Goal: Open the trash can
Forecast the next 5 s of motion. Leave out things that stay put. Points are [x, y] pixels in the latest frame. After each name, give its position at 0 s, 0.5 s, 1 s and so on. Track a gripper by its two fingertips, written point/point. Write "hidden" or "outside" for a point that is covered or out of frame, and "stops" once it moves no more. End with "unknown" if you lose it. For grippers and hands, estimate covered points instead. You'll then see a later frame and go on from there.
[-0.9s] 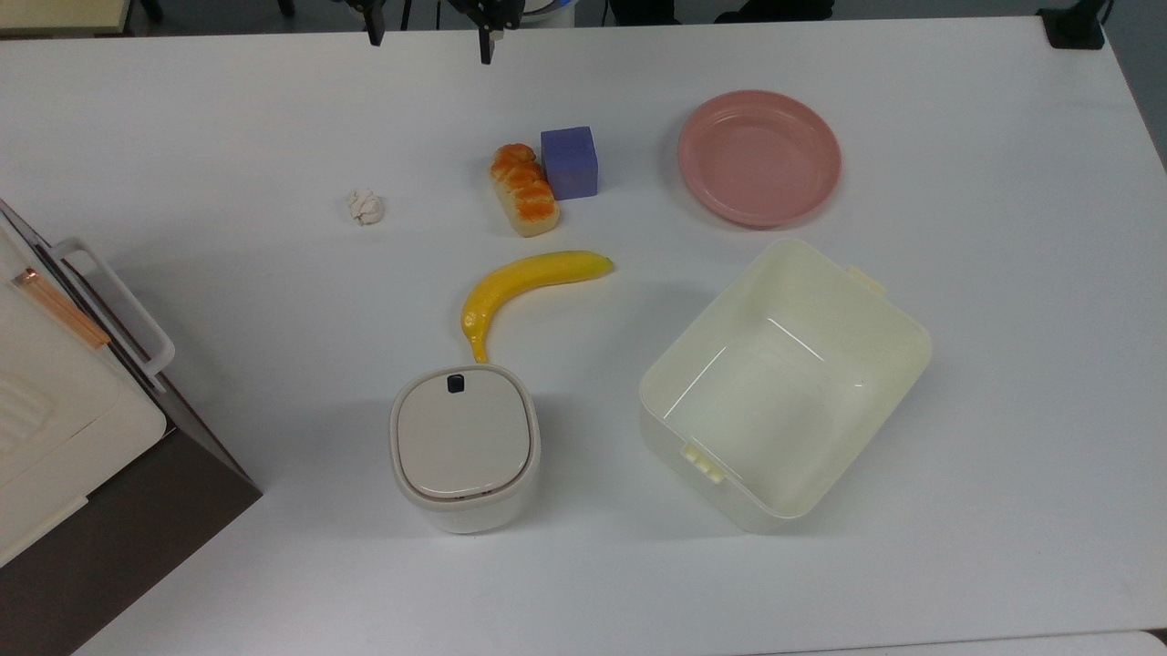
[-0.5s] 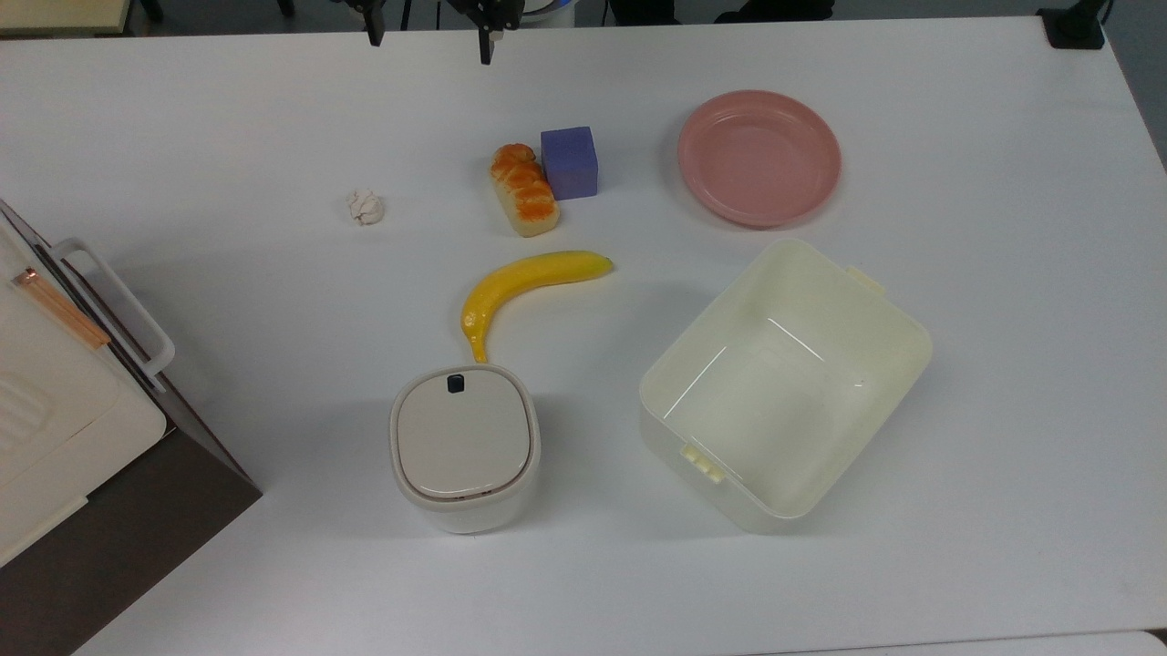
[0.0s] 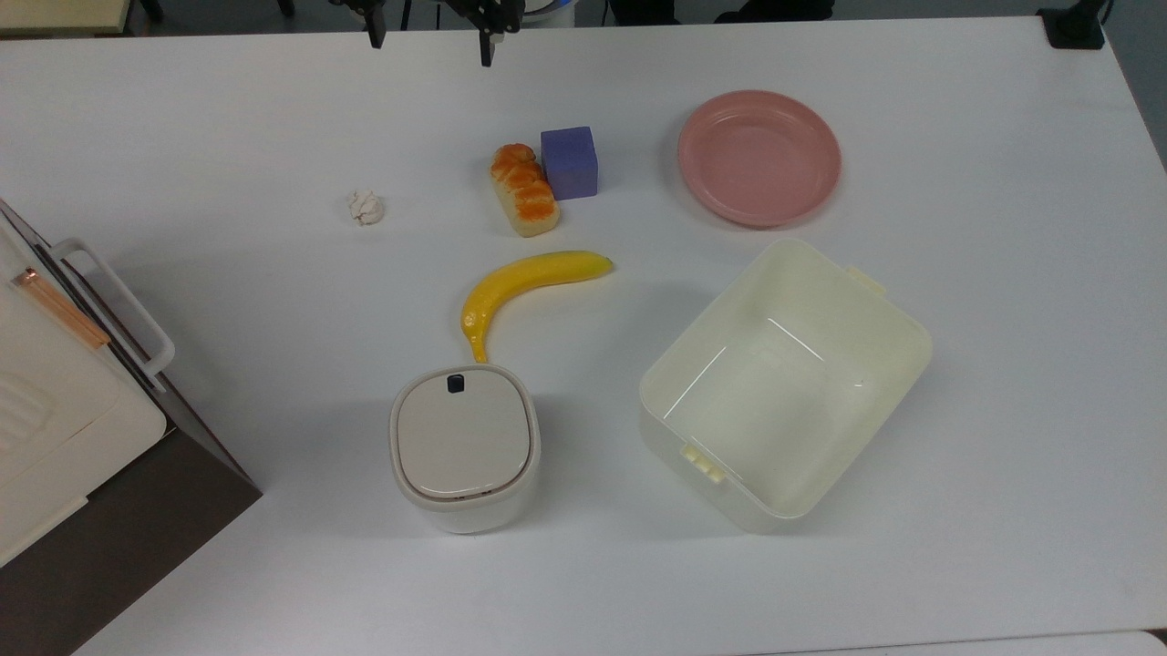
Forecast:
gripper: [385, 44]/[484, 61] [384, 46]/[485, 57] [387, 40]/[486, 50] [387, 41]/[486, 50] [387, 41]/[486, 50] [389, 42]/[485, 50] [453, 144]/[464, 145] [450, 272]/[451, 273] [466, 366]/[466, 366] [453, 379]/[454, 379] [447, 386]/[448, 387]

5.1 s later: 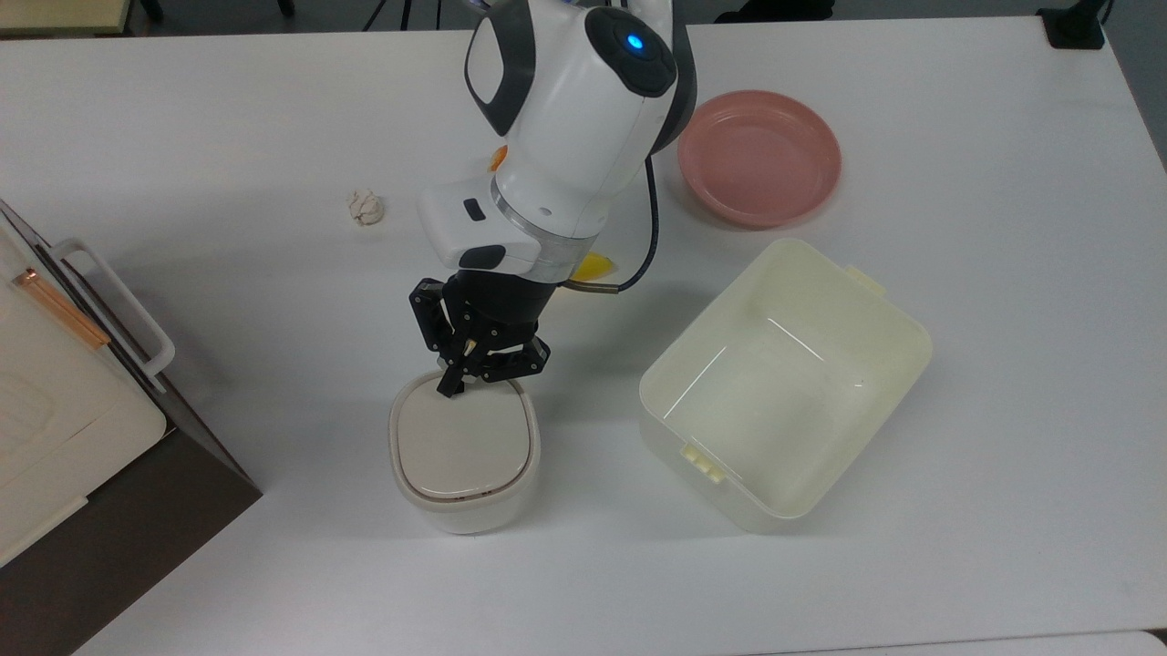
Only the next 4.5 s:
white trash can lid: [463, 436] [463, 439] [463, 457] stops
gripper: [447, 388]/[448, 388] [443, 388]/[444, 388] [354, 295]/[355, 295] [386, 188]/[387, 188] [422, 82]/[423, 82] [445, 65]/[447, 65] [434, 50]/[453, 51] [395, 31]/[491, 39] stops

